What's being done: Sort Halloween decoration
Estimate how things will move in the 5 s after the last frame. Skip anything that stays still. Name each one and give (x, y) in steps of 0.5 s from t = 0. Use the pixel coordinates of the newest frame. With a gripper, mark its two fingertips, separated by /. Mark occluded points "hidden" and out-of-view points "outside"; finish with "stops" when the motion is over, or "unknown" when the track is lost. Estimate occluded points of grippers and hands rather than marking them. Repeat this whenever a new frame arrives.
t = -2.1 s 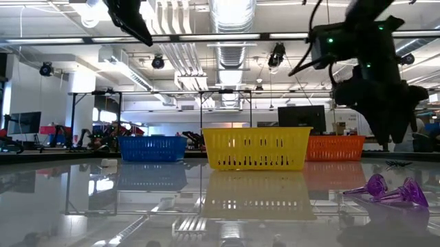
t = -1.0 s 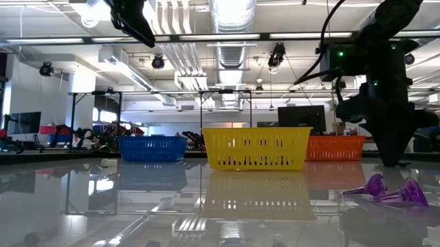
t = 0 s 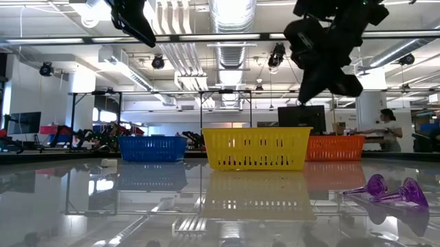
black toy spider: (302, 106) (282, 108) (274, 133) hidden hidden hidden hidden hidden hidden hidden hidden
robot's left gripper: (153, 46)/(154, 42) (153, 46)/(153, 42) (151, 47)/(152, 43) (144, 51)/(144, 46) (123, 54)/(122, 47) (80, 66)/(76, 57) outside outside outside outside outside
robot's right gripper: (302, 102)/(302, 103) (280, 92)/(280, 92) (277, 132)/(277, 132) (258, 121)/(262, 126) (259, 112)/(266, 120) (261, 92)/(268, 99) (283, 89)/(290, 95) (299, 82)/(306, 88) (311, 73)/(318, 81) (316, 70)/(323, 79) (315, 70)/(323, 79)

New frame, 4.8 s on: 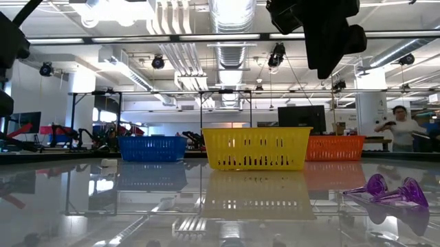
small purple disc toy: hidden hidden hidden hidden (105, 75) (135, 87) (144, 107) (148, 121) (151, 131) hidden hidden
robot's left gripper: outside outside outside outside (101, 72)/(101, 72) (132, 84)/(132, 84) (142, 103)/(142, 103) (147, 124)/(147, 124) (149, 129)/(149, 129) (141, 126)/(141, 125) (128, 93)/(127, 92)
robot's right gripper: (315, 70)/(323, 79) (315, 70)/(323, 79) (316, 71)/(323, 79) (314, 72)/(321, 80) (311, 74)/(317, 81) (302, 79)/(308, 85) (288, 90)/(295, 94) (283, 97)/(288, 100) (287, 99)/(293, 101) (291, 98)/(298, 101) (339, 91)/(349, 91)

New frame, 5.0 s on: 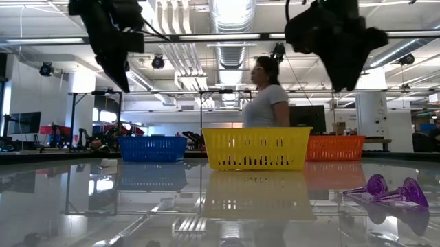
small dark disc toy: hidden hidden hidden hidden hidden hidden hidden hidden hidden (310, 91) (249, 89)
robot's left gripper: (128, 93)/(127, 92) (118, 69)/(117, 68) (107, 68)/(106, 66) (106, 63)/(104, 60) (105, 63)/(104, 60) (105, 63)/(104, 61) (105, 64)/(104, 61) (105, 63)/(104, 60) (106, 62)/(105, 60) (111, 62)/(110, 60) (111, 63)/(110, 61)
robot's right gripper: (339, 91)/(349, 91) (425, 71)/outside outside outside outside outside outside outside outside (310, 96)/(311, 96) (251, 94)/(251, 94)

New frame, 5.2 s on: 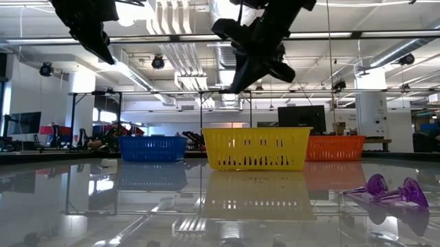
small dark disc toy: (232, 89) (210, 86) (190, 96) (172, 115) (168, 120) (168, 120) hidden hidden hidden hidden hidden
robot's left gripper: (112, 63)/(111, 61) (117, 64)/(116, 62) (121, 67)/(121, 65) (123, 70)/(123, 68) stops
robot's right gripper: (235, 93)/(235, 93) (210, 90)/(210, 90) (189, 98)/(189, 98) (172, 116)/(172, 116) (170, 124)/(170, 124) (170, 123)/(170, 124) (173, 124)/(178, 127) (228, 134)/(231, 135) (234, 157)/(238, 157) (234, 166)/(236, 166) (230, 153)/(231, 153)

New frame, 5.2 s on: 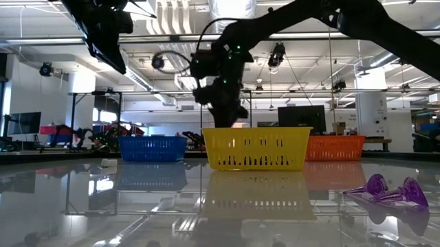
small dark disc toy: hidden (188, 115) (175, 119) hidden hidden hidden hidden hidden hidden hidden hidden
white plastic vampire teeth: (109, 163) (109, 163) (109, 163) (109, 163) (109, 163) (109, 163) (109, 163) (109, 163) (113, 163) (116, 163) (119, 163)
robot's left gripper: (124, 72)/(124, 70) (124, 72)/(124, 70) (124, 72)/(124, 70) (120, 74)/(120, 72) (110, 70)/(111, 67) (90, 92)/(91, 89) (93, 119)/(95, 116) (105, 121)/(107, 117) (111, 124)/(114, 119) (97, 161)/(103, 160) (103, 169)/(108, 168)
robot's right gripper: (221, 141)/(221, 141) (177, 106)/(177, 106) (172, 124)/(172, 124) (167, 120)/(172, 123) (208, 97)/(213, 101) (229, 73)/(235, 79) (231, 47)/(238, 55) outside/(254, 5) outside outside outside

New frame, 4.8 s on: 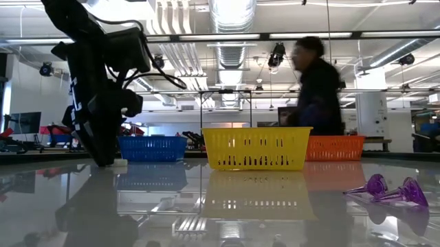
white plastic vampire teeth: (118, 163) (121, 163) (125, 163) (129, 163) (132, 162) (134, 160) (136, 161) (144, 155) (174, 117) (201, 86) (213, 79)
robot's left gripper: (103, 167)/(109, 166) (106, 167)/(107, 167) (131, 145)/(131, 145) (127, 128)/(126, 128) (136, 132)/(129, 132) (130, 157)/(123, 158) (129, 169)/(122, 171) (132, 164)/(132, 164) (147, 140)/(147, 140) (202, 85)/(202, 85) (213, 79)/(213, 79)

